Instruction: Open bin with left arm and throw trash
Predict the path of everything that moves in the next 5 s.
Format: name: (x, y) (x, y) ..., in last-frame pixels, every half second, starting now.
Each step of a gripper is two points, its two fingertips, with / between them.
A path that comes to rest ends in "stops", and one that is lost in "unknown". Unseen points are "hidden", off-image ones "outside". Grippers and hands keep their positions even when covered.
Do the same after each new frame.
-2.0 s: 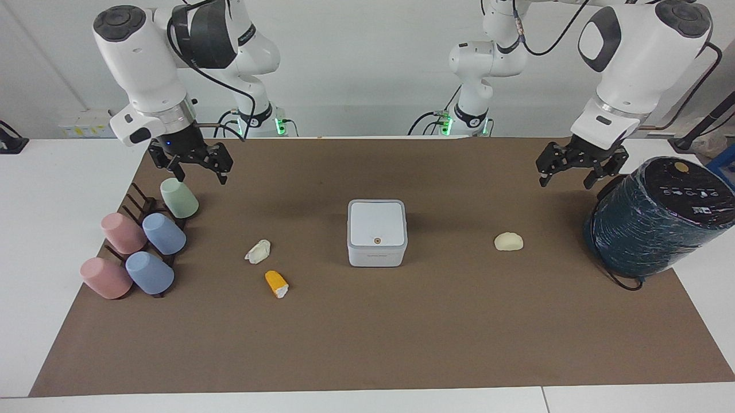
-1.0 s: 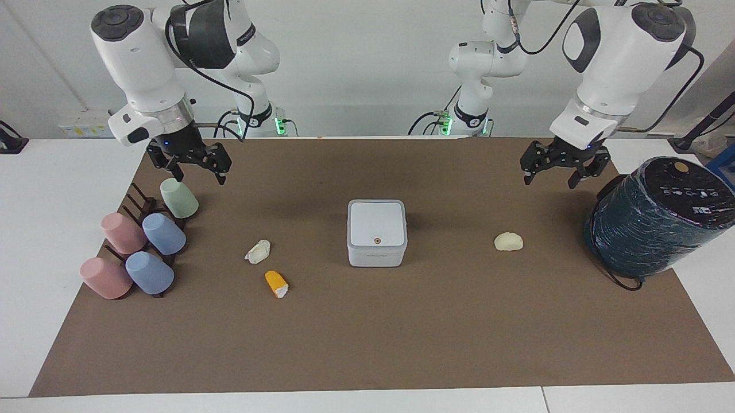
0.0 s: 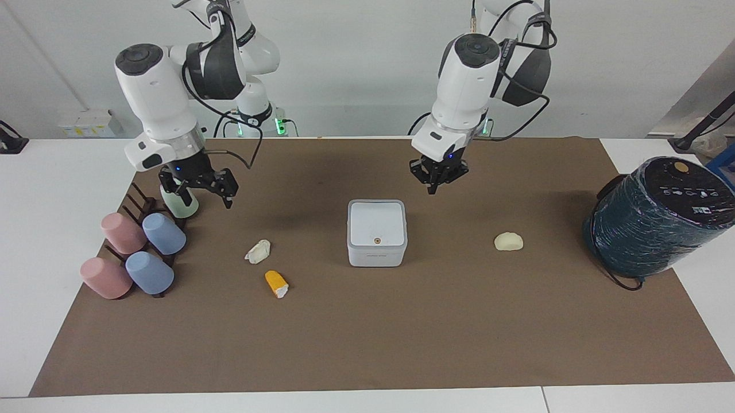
crumpled white paper: (258, 251) (258, 251) (258, 251) (257, 252) (256, 256) (253, 251) (281, 243) (337, 237) (355, 235) (372, 228) (382, 227)
robot's left gripper: (423, 197)/(423, 197) (389, 218)/(390, 218) (375, 230)/(376, 230) (375, 231)/(375, 231) (389, 222)/(390, 222) (455, 226)/(455, 226) (499, 235)/(513, 235) (503, 247)/(538, 249) (497, 243)/(529, 245) (495, 242)/(522, 243) (505, 243)/(512, 243)
robot's right gripper: (195, 212)/(231, 214) (223, 253)/(257, 253) (236, 253)/(268, 254) (245, 249)/(271, 251) (256, 251)/(259, 252) (253, 245)/(255, 246) (284, 237)/(286, 237) (339, 233)/(340, 233) (355, 231)/(357, 231) (372, 223)/(374, 224) (359, 216)/(385, 219)

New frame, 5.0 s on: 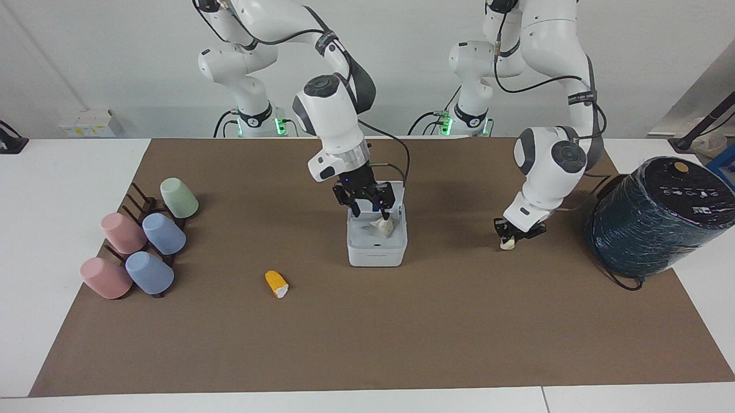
cream-coloured wad: (508, 241) (489, 226) (456, 217) (373, 222) (375, 235) (385, 237) stops
orange and white scrap: (277, 283) (277, 283) (277, 283) (277, 284) (277, 284) (284, 278) (327, 252) (351, 239) (366, 241) stops
robot's left gripper: (504, 243)/(512, 243) (489, 228)/(495, 228) (406, 215)/(412, 214) (370, 219)/(376, 219) (368, 217)/(397, 215) (421, 216)/(457, 212) (521, 217)/(561, 221) (569, 177)/(611, 183) (562, 172)/(603, 177) (563, 178)/(605, 183) (564, 178)/(606, 183)
robot's right gripper: (360, 217)/(385, 219) (296, 232)/(330, 233) (254, 261)/(289, 253) (256, 285)/(288, 275) (269, 286)/(281, 282) (287, 271)/(300, 268) (328, 248)/(341, 246) (354, 233)/(367, 231) (360, 223)/(385, 219) (340, 227)/(374, 223) (276, 218)/(311, 216)

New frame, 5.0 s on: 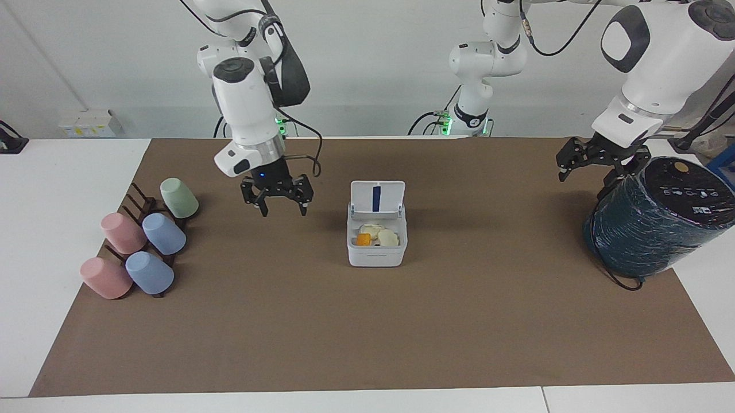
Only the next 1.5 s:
robot's right gripper: (269, 215)/(304, 214) (202, 193)/(238, 196) (168, 175)/(206, 179) (163, 173)/(203, 178)

